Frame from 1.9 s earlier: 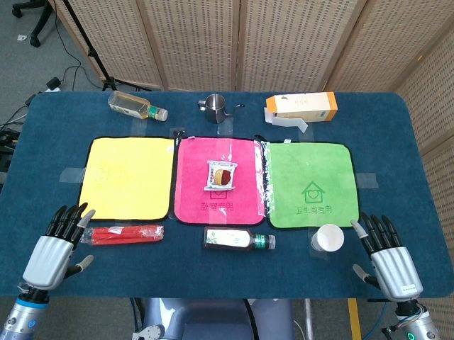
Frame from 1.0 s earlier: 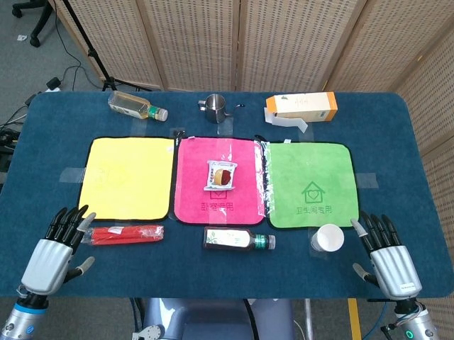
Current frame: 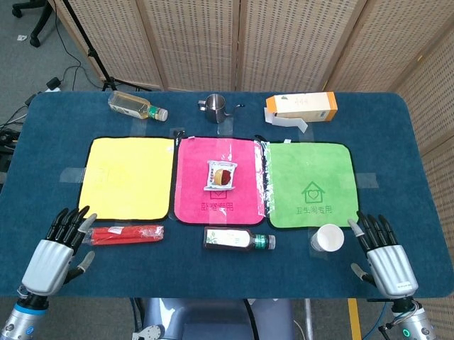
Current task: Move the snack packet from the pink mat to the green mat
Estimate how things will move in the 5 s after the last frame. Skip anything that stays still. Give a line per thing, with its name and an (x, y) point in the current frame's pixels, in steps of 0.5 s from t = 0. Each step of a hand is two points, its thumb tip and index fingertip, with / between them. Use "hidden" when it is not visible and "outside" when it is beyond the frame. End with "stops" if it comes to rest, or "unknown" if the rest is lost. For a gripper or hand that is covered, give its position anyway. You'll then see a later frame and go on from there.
left robot hand: (93, 252)/(96, 214) (95, 256)/(98, 212) (96, 258)/(99, 209) (96, 255)/(98, 207) (98, 254)/(100, 206) (99, 254)/(102, 206) (100, 254)/(103, 205) stops
right robot hand: (352, 264)/(349, 220) (345, 241)/(336, 198) (314, 214)/(296, 173) (242, 201)/(224, 173) (217, 199)/(200, 179) (214, 197)/(198, 180) (211, 195)/(196, 179) (206, 191)/(192, 177) (210, 189)/(196, 175) (217, 188)/(203, 173) (223, 188)/(210, 172)

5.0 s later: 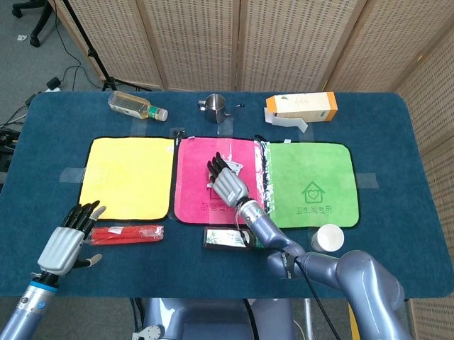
snack packet: (225, 176) (237, 176) (246, 176) (256, 176) (265, 178) (265, 179) (265, 179) (265, 179) (266, 180) (273, 180) (289, 182)
right robot hand: (223, 188)/(210, 172) (234, 186)/(221, 171) (243, 184)/(232, 168) (255, 181)/(246, 164) (271, 178)/(262, 160) (284, 176)/(276, 159) (277, 178)/(267, 159) (257, 189)/(244, 170) (252, 195)/(239, 177) (263, 194)/(250, 177) (279, 192)/(269, 174)

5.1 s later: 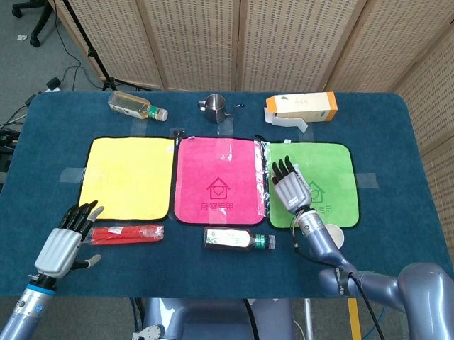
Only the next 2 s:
left robot hand: (100, 256)/(103, 207) (100, 256)/(103, 207) (98, 254)/(99, 205) (93, 251)/(92, 203) (89, 250)/(87, 203)
right robot hand: (283, 191)/(273, 174) (290, 189)/(280, 171) (274, 181)/(262, 159) (287, 208)/(271, 173) (310, 234)/(301, 193)

